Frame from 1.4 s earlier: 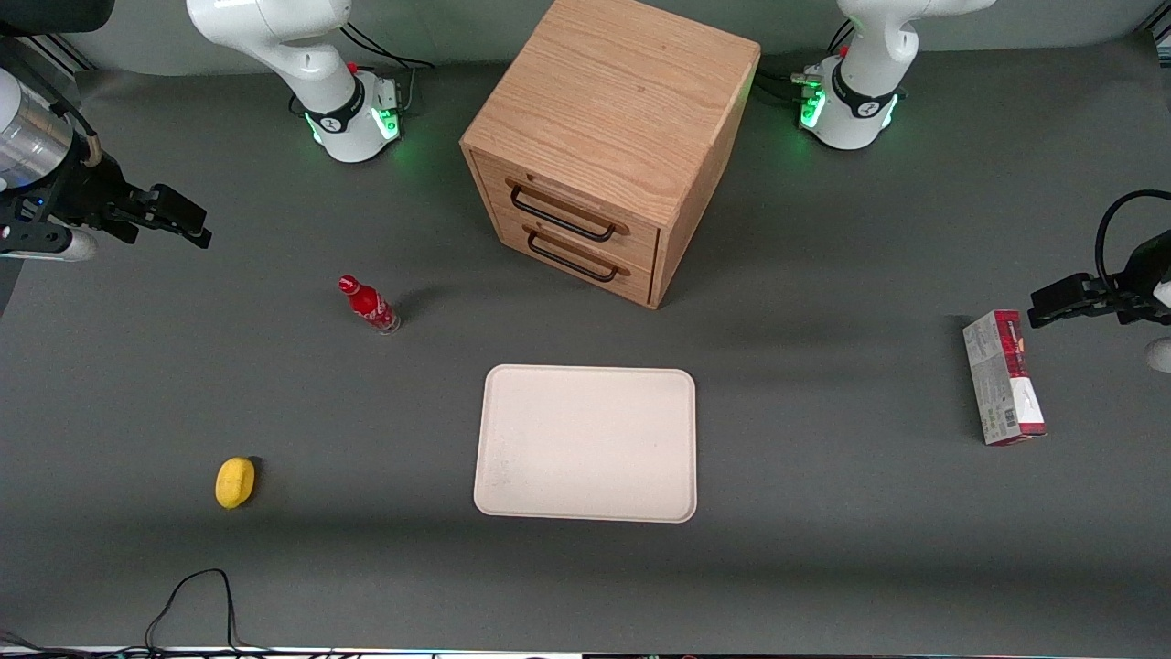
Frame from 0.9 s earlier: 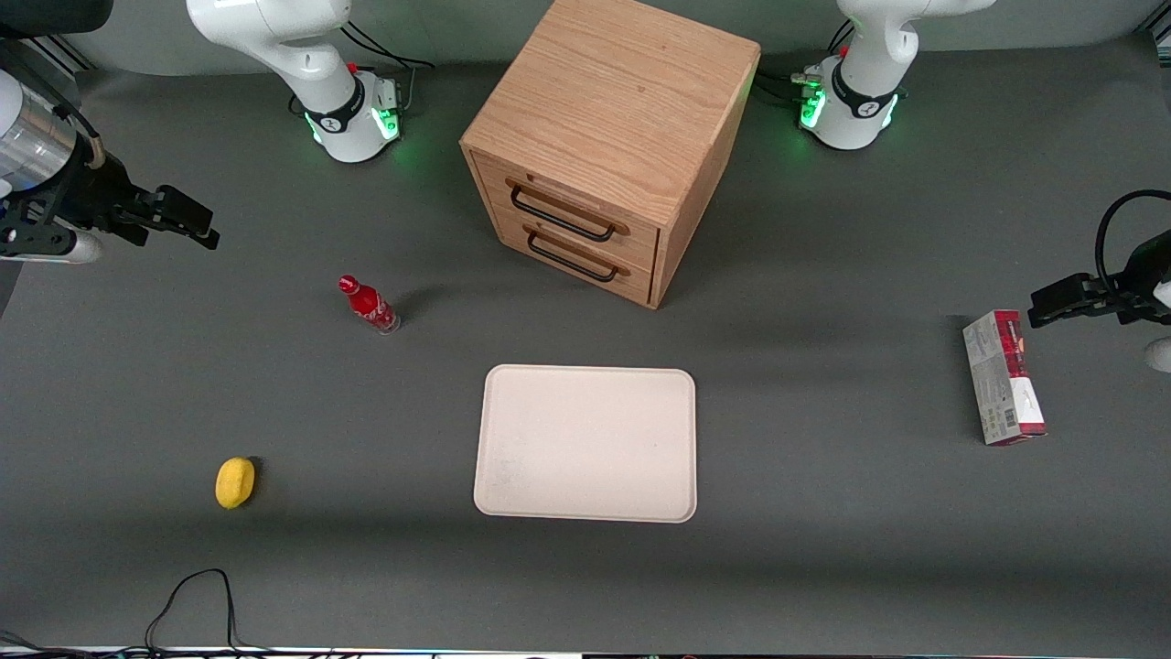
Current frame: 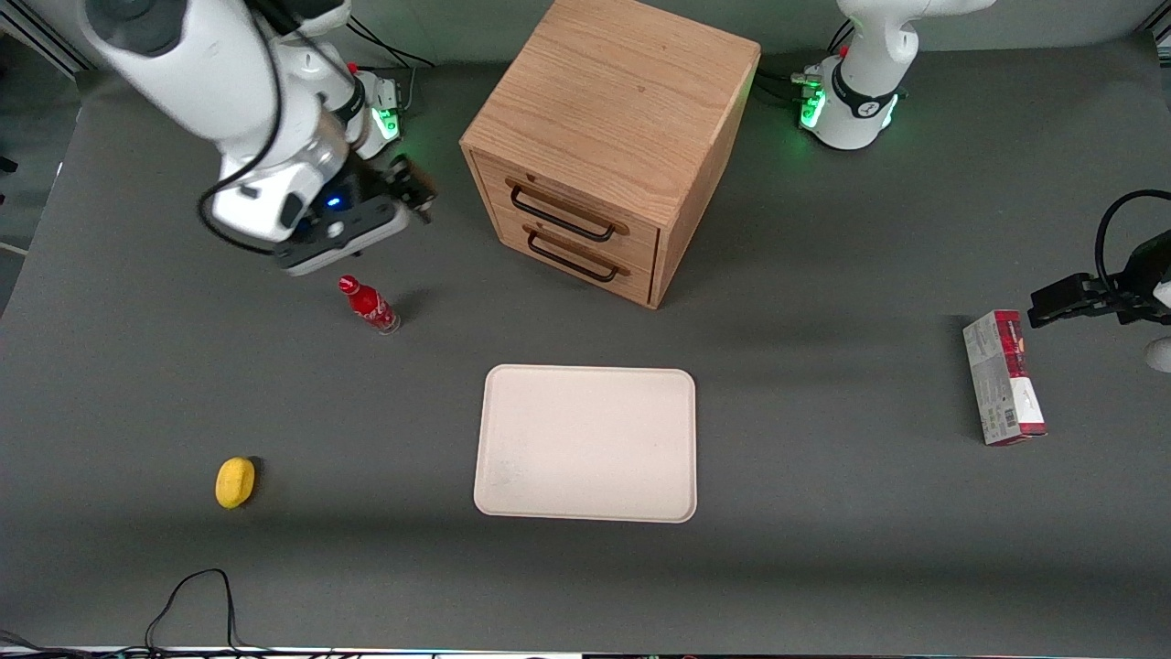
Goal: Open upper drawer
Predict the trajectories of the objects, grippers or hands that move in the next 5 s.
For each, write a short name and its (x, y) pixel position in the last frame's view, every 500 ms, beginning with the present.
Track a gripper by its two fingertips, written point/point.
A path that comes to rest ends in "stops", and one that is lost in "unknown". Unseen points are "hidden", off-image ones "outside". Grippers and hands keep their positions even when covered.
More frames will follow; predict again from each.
wooden upper drawer with black handle: (597, 148) (597, 148) (597, 148) (597, 148) (597, 148) (597, 148) (589, 163) (567, 204) (545, 246) (532, 271) (531, 275)
gripper: (360, 249)/(424, 219) (446, 223)/(493, 172) (513, 227)/(544, 171) (532, 242)/(560, 189) (529, 257)/(556, 205) (534, 271)/(559, 220) (529, 287)/(554, 237) (492, 336)/(519, 284) (453, 388)/(483, 336) (441, 408)/(472, 356) (371, 421)/(420, 369)

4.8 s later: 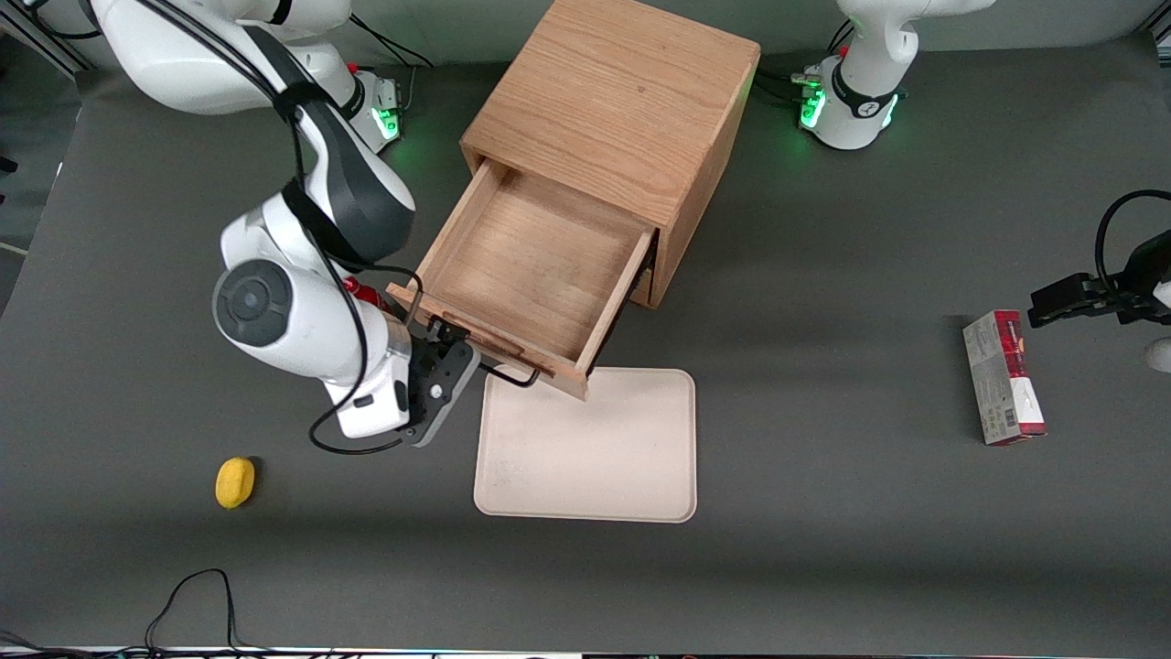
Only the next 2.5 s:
gripper: (428, 415)/(463, 360) (266, 379)/(330, 342) (164, 304)/(231, 290) (171, 270)/(237, 265) (151, 275)/(217, 273) (139, 261)/(203, 262)

